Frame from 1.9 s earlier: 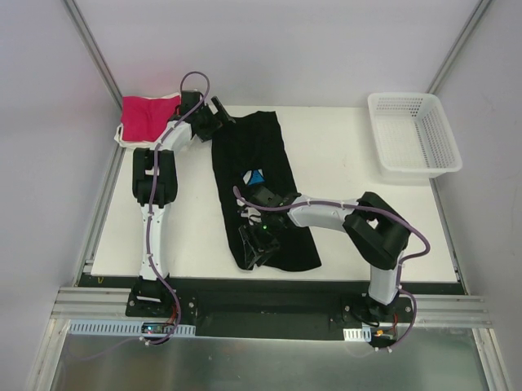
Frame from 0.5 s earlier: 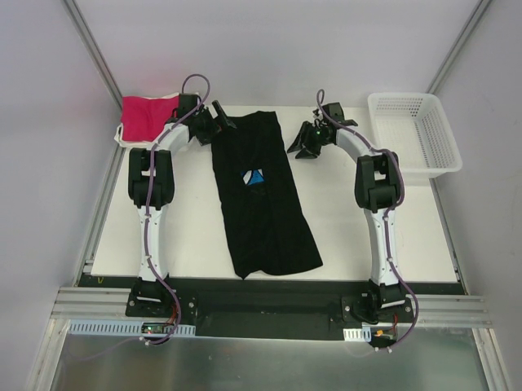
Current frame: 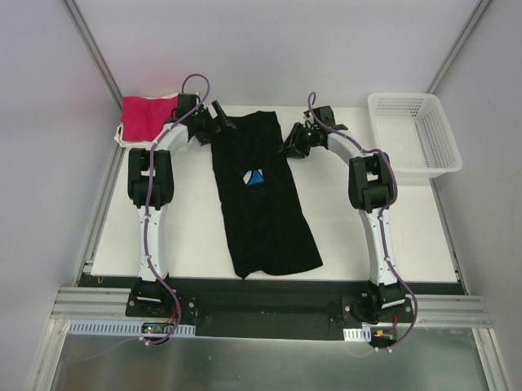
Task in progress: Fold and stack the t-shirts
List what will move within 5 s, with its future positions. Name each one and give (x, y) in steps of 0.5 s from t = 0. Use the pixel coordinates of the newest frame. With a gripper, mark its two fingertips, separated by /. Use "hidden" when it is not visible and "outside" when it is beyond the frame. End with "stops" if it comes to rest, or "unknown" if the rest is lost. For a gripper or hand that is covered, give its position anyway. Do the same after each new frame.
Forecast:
black t-shirt: (261, 194) (261, 194) (283, 186) stops
robot's left gripper: (219, 138)/(235, 126) (215, 141)/(232, 129) (214, 134)/(231, 122) (219, 139)/(235, 129) (231, 167)/(248, 160) (231, 217)/(249, 213) (221, 246)/(240, 240) (222, 250)/(241, 244) (239, 240)/(257, 236) (239, 247)/(256, 242) (239, 251)/(256, 246)
robot's right gripper: (279, 153)/(283, 156) (282, 155)/(282, 155) (316, 152)/(316, 152) (322, 150)/(325, 156) (328, 186)/(333, 192) (330, 222)/(337, 228) (329, 241)/(336, 246) (324, 253)/(332, 258) (315, 252)/(323, 257) (311, 250)/(319, 255) (306, 246)/(313, 251)

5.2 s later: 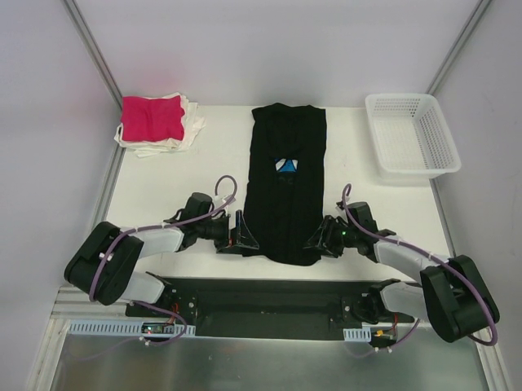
robot's left gripper: (242, 251)/(258, 245) (246, 251)/(258, 246) (245, 255)/(251, 253) (243, 254)/(248, 252) (235, 251)/(253, 246) (245, 242)/(261, 237) (250, 242)/(257, 239) (247, 248)/(251, 247) (246, 251)/(248, 250) (249, 243)/(250, 243) (248, 241)/(248, 240)
robot's right gripper: (304, 246)/(311, 251) (306, 249)/(310, 252) (309, 252)/(310, 252) (308, 251)/(309, 252) (309, 252)/(309, 252) (310, 253)/(311, 253) (310, 253)/(310, 253) (307, 252)/(307, 252) (310, 254)/(310, 254) stops

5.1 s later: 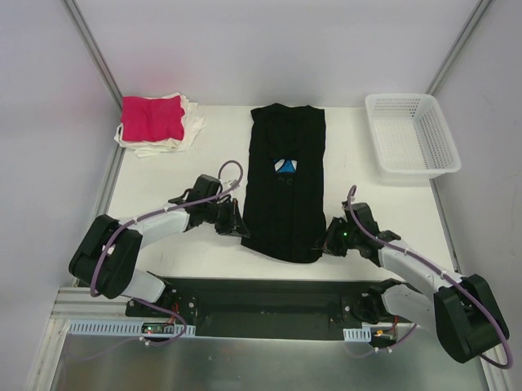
black t-shirt: (286, 183) (287, 173) (287, 163) (287, 158) (287, 155) (287, 153) (287, 152) (287, 150) (289, 149) stops
robot's left gripper: (249, 234)/(249, 234) (254, 217)/(254, 217) (253, 197)/(253, 197) (249, 182)/(250, 182) (250, 165)/(251, 165) (250, 155)/(250, 155) (252, 148)/(252, 148) (254, 149)/(254, 149) (247, 151)/(263, 143) (240, 128)/(256, 121) (260, 134)/(278, 132)
robot's right gripper: (313, 248)/(313, 248) (314, 225)/(314, 225) (318, 204)/(318, 204) (317, 193)/(317, 193) (317, 177)/(317, 177) (315, 161)/(315, 162) (315, 156)/(315, 156) (313, 155)/(314, 156) (312, 149)/(316, 153) (316, 132)/(321, 138) (324, 142)/(332, 153)

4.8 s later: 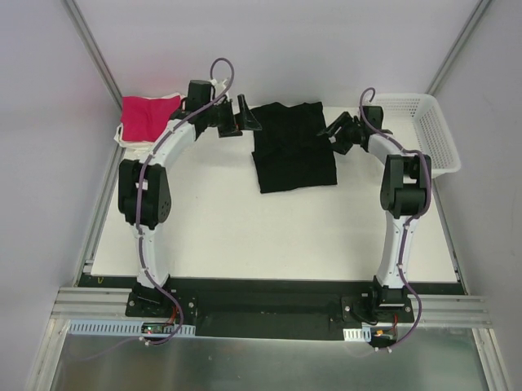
robot's left gripper: (245, 133)/(262, 127) (260, 137)/(277, 138) (258, 141)/(275, 141) (243, 121)/(259, 120) (241, 117)/(257, 116) (243, 124)/(257, 121) (245, 127)/(259, 124) (247, 127)/(260, 124) (248, 129)/(260, 126) (251, 134)/(262, 130) (280, 166)/(292, 162)
robot's right gripper: (320, 136)/(328, 146) (326, 143)/(327, 144) (296, 173)/(296, 173) (296, 186)/(296, 186) (298, 208)/(298, 208) (293, 173)/(293, 173) (294, 178)/(294, 178) (294, 167)/(294, 167) (293, 142)/(293, 142) (304, 140)/(304, 140) (315, 145)/(315, 145)

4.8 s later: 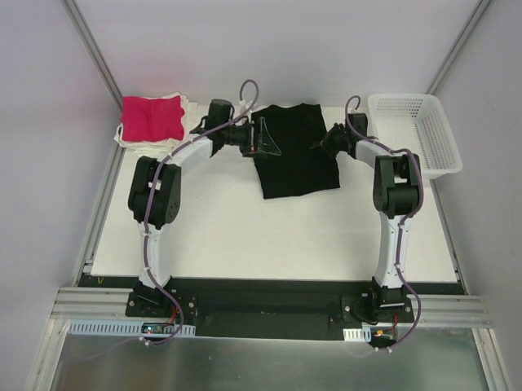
robot's left gripper: (269, 155)/(281, 151) (285, 176)/(298, 172) (287, 177)/(299, 173) (259, 164)/(274, 161) (260, 180)/(275, 174) (265, 181)/(278, 175) (264, 175)/(276, 170) (258, 178)/(272, 176) (241, 184)/(261, 179) (243, 188)/(263, 183) (253, 189)/(273, 184)
robot's right gripper: (311, 148)/(311, 148) (322, 139)/(322, 139) (322, 140)/(325, 144) (338, 142)/(343, 150) (329, 162)/(334, 170) (327, 164)/(331, 172) (313, 154)/(320, 162) (326, 184)/(337, 191) (325, 195)/(335, 202) (324, 186)/(334, 193) (320, 182)/(330, 189)

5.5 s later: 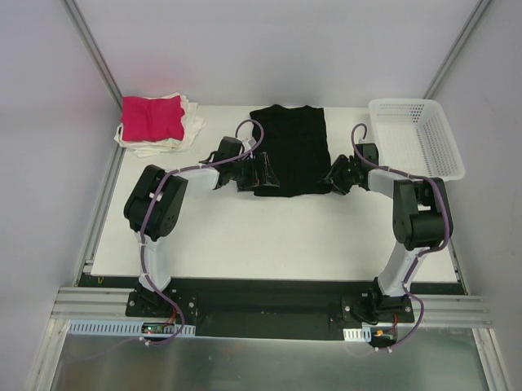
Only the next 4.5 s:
black t-shirt: (290, 152) (290, 153) (288, 161) (291, 179) (292, 194) (292, 194) (292, 194) (290, 195) stops
robot's left gripper: (260, 189)/(279, 184) (264, 191)/(274, 188) (262, 202)/(268, 200) (253, 218)/(259, 216) (244, 231)/(257, 228) (240, 224)/(260, 222) (245, 222)/(263, 220) (247, 227)/(260, 225) (241, 236)/(258, 233) (245, 237)/(261, 234)
robot's right gripper: (319, 181)/(326, 187) (321, 184)/(321, 184) (321, 194)/(321, 194) (320, 216)/(320, 216) (313, 237)/(319, 241) (320, 233)/(332, 240) (314, 225)/(325, 231) (307, 227)/(317, 233) (315, 241)/(325, 247) (308, 241)/(319, 247)

